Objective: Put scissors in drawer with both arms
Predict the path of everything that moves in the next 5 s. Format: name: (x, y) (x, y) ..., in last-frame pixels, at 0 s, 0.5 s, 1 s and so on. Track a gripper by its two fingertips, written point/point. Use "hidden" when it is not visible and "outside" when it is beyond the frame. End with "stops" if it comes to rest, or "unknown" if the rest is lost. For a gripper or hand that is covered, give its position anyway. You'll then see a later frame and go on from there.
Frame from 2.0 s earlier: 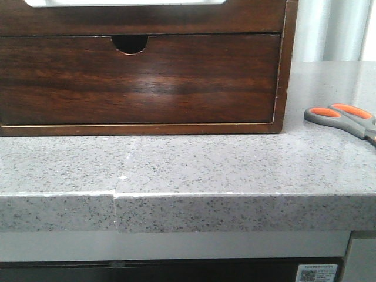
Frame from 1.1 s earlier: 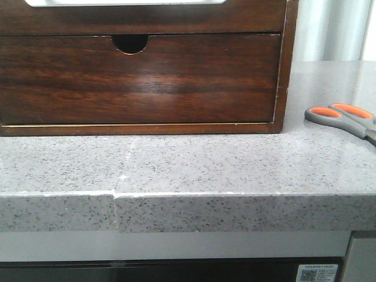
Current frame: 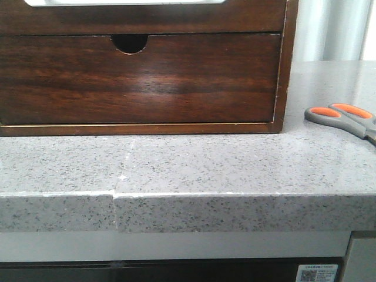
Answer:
left gripper: outside outside outside outside outside outside outside outside (90, 23)/(87, 0) (90, 15)/(88, 0) (89, 5)/(87, 0)

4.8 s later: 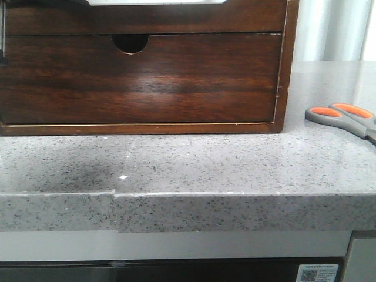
dark wooden drawer with white panel: (140, 13) (140, 12) (142, 11) (146, 11) (153, 11) (162, 12) (164, 16) (165, 21) (167, 25) stops

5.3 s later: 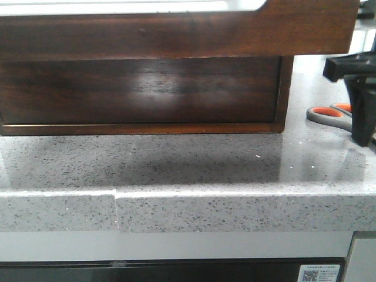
grey and orange scissors: (357, 124) (361, 82) (365, 39) hidden hidden hidden hidden hidden hidden hidden hidden

